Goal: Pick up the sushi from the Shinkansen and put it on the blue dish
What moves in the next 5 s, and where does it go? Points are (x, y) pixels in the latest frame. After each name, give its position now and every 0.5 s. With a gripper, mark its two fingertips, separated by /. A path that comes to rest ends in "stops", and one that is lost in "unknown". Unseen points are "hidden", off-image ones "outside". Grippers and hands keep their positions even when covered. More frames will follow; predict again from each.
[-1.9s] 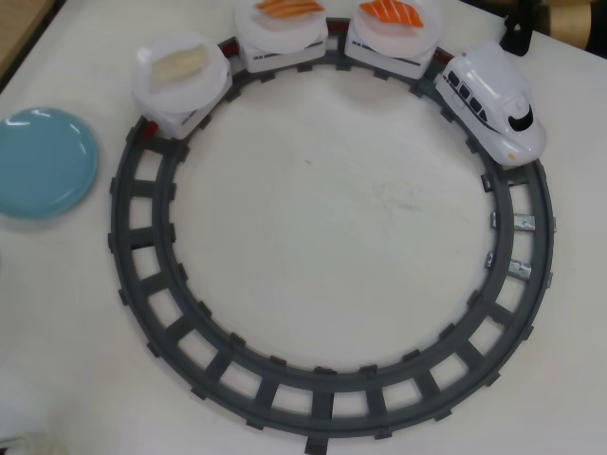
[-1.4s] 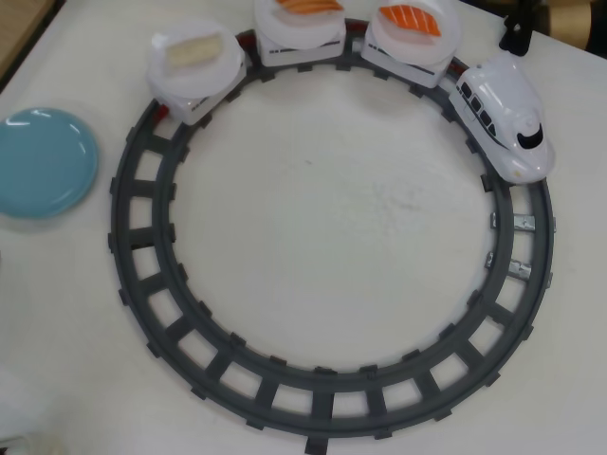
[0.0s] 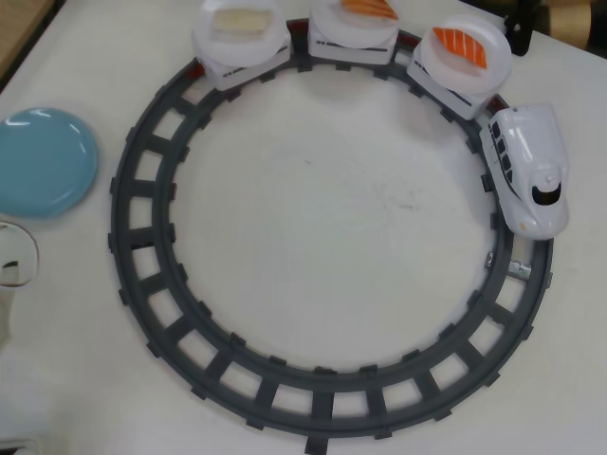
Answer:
orange salmon sushi with white stripes: (460, 48) (475, 61) (490, 74) (504, 89) (516, 105) (527, 122) (535, 142) (543, 161) (547, 181) (548, 202) (548, 222)
orange ridged sushi: (368, 8) (388, 12) (407, 18) (424, 24) (441, 32) (459, 43) (475, 56) (490, 69) (505, 84) (517, 100) (527, 118)
white sushi: (241, 22) (261, 15) (281, 10) (300, 7) (320, 6) (341, 6) (362, 8) (382, 10) (401, 15) (420, 21) (438, 29)
white toy Shinkansen locomotive: (527, 171) (533, 192) (537, 211) (537, 230) (535, 251) (531, 270) (523, 290) (514, 309) (504, 325) (489, 341) (473, 355)
train car with white plate: (461, 64) (477, 77) (492, 90) (505, 106) (517, 123) (526, 140) (534, 158) (541, 177) (545, 197) (547, 218) (545, 238)
train car with white plate: (355, 19) (374, 23) (391, 28) (410, 35) (428, 45) (445, 55) (462, 67) (478, 79) (493, 92) (506, 108) (516, 125)
train car with white plate: (242, 39) (260, 31) (279, 24) (297, 20) (317, 17) (336, 17) (355, 20) (375, 23) (394, 28) (411, 35) (429, 45)
white robot gripper: outside outside outside (36, 212)/(28, 226) (147, 211)/(138, 224) (195, 222)/(183, 236) (215, 239)/(200, 254) (233, 256)/(216, 274) (237, 282)/(227, 303) (249, 309)/(245, 332) (300, 337)/(297, 366)

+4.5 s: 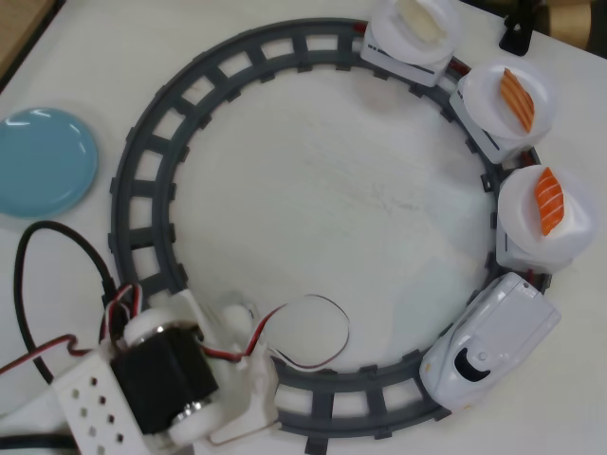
orange salmon sushi with white stripes: (548, 202) (548, 222) (545, 242) (539, 262) (532, 283) (522, 301) (509, 319) (494, 336) (478, 352) (459, 364) (438, 374)
orange ridged sushi: (517, 100) (527, 118) (536, 136) (543, 156) (548, 176) (551, 197) (551, 219) (547, 240) (543, 261) (536, 280) (526, 299)
white sushi: (420, 21) (438, 29) (455, 38) (472, 50) (487, 64) (502, 78) (513, 94) (524, 112) (535, 130) (543, 150) (548, 171)
white toy Shinkansen locomotive: (489, 341) (473, 355) (455, 368) (435, 378) (414, 387) (390, 393) (366, 397) (342, 397) (319, 396) (294, 391) (272, 384)
train car with white plate: (547, 218) (545, 238) (541, 258) (534, 277) (526, 299) (515, 316) (502, 333) (486, 348) (469, 363) (450, 375) (429, 384)
train car with white plate: (506, 108) (516, 125) (525, 142) (534, 160) (541, 179) (545, 198) (547, 218) (544, 239) (541, 260) (534, 279) (525, 298)
train car with white plate: (411, 35) (429, 45) (446, 55) (462, 66) (479, 80) (493, 93) (506, 108) (516, 126) (527, 143) (535, 162) (541, 181)
white robot gripper: (249, 309)/(245, 332) (300, 337)/(297, 366) (318, 350)/(317, 382) (322, 350)/(323, 386) (338, 348)/(340, 388) (353, 347)/(358, 393) (384, 342)/(395, 396) (383, 342)/(394, 397) (381, 342)/(393, 398) (382, 356)/(393, 411) (383, 358)/(394, 413)

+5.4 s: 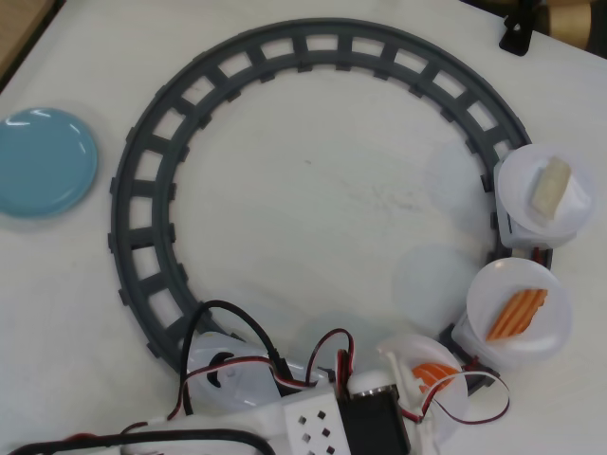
orange salmon sushi with white stripes: (421, 381) (402, 387) (389, 389) (384, 388) (372, 364) (245, 284) (90, 193) (37, 187) (25, 187) stops
orange ridged sushi: (517, 315) (504, 330) (492, 342) (480, 352) (461, 366) (439, 377) (417, 387) (393, 392) (368, 396) (342, 397) (317, 395)
white sushi: (551, 188) (553, 207) (552, 225) (551, 239) (546, 258) (538, 279) (529, 300) (516, 319) (502, 338) (485, 354) (466, 368)
white toy Shinkansen locomotive: (254, 378) (232, 367) (218, 358) (206, 350) (191, 337) (178, 322) (165, 305) (155, 286) (147, 265) (141, 243) (137, 221)
train car with white plate: (412, 391) (389, 396) (370, 399) (353, 401) (329, 400) (304, 397) (279, 392) (256, 382) (233, 371) (213, 358) (195, 343)
train car with white plate: (517, 313) (505, 328) (494, 341) (482, 351) (465, 364) (444, 376) (422, 387) (399, 394) (375, 399) (350, 401) (325, 399)
train car with white plate: (544, 196) (547, 215) (547, 231) (545, 244) (540, 262) (532, 282) (523, 302) (510, 320) (495, 338) (480, 354) (462, 368)
white robot gripper: (384, 358)/(394, 412) (384, 367)/(392, 409) (382, 373)/(388, 405) (378, 373)/(385, 404) (364, 349)/(374, 380) (235, 271)/(247, 300) (79, 180)/(93, 209) (27, 175)/(41, 200) (15, 175)/(28, 199) (19, 174)/(34, 199) (13, 167)/(35, 199)

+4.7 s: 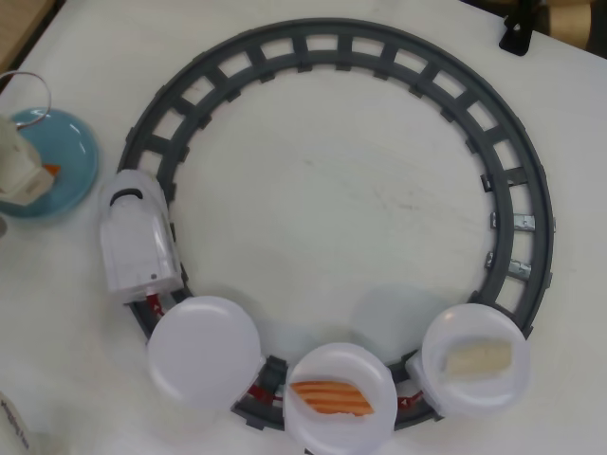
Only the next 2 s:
orange ridged sushi: (332, 397) (306, 394) (281, 389) (256, 379) (234, 368)
white sushi: (478, 360) (458, 373) (434, 384) (410, 392) (385, 397)
white toy Shinkansen locomotive: (138, 234) (136, 212) (135, 191) (136, 173) (140, 155)
train car with white plate: (205, 353) (188, 337) (171, 318) (156, 299) (146, 280)
train car with white plate: (340, 401) (314, 398) (288, 393) (265, 386) (242, 376)
train car with white plate: (473, 360) (454, 373) (432, 383) (408, 391) (385, 397)
white robot gripper: (17, 172)/(34, 198) (10, 164)/(35, 199) (0, 161)/(19, 197) outside outside

